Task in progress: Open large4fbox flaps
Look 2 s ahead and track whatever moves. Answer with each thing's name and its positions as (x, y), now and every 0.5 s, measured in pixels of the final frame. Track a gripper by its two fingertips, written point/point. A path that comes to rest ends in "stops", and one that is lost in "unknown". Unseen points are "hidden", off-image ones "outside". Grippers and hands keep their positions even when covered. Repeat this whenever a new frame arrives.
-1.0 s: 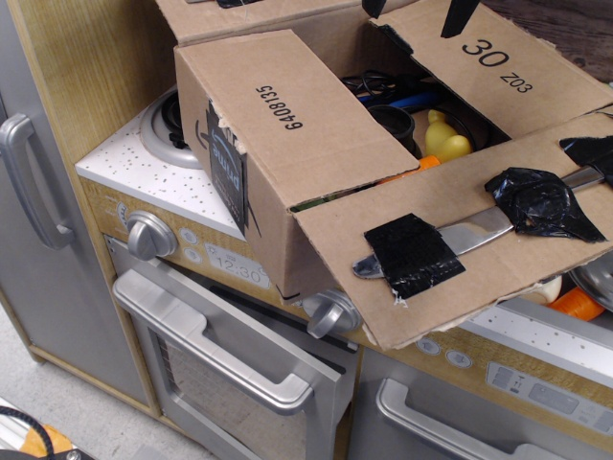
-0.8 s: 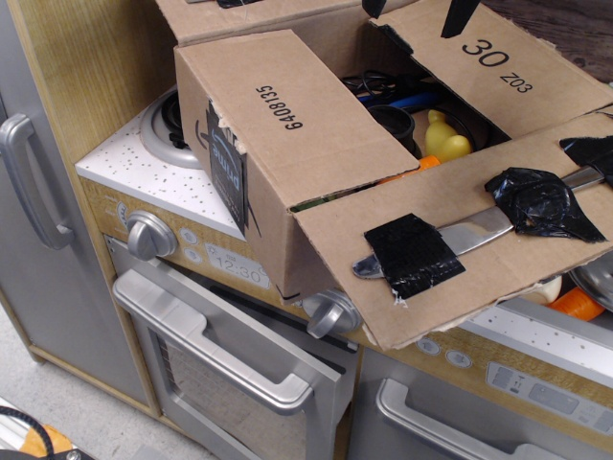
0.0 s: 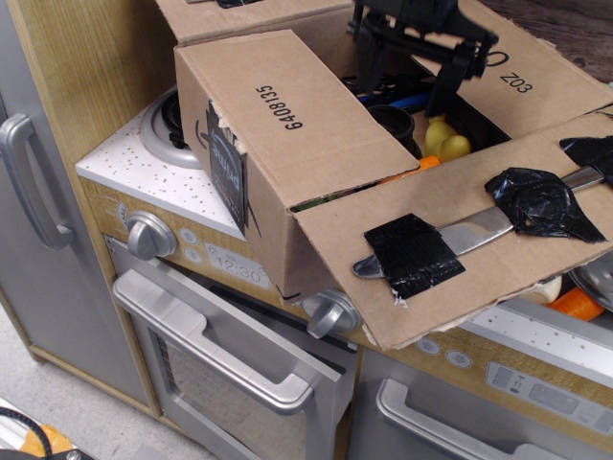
cardboard box flap printed 6408135: (293, 112) (293, 112) (293, 112) (288, 88) (267, 65)
black robot gripper: (365, 93)/(432, 116) (361, 124)/(426, 148) (361, 137)/(424, 163) (344, 95)/(406, 121) (280, 40)/(337, 63)

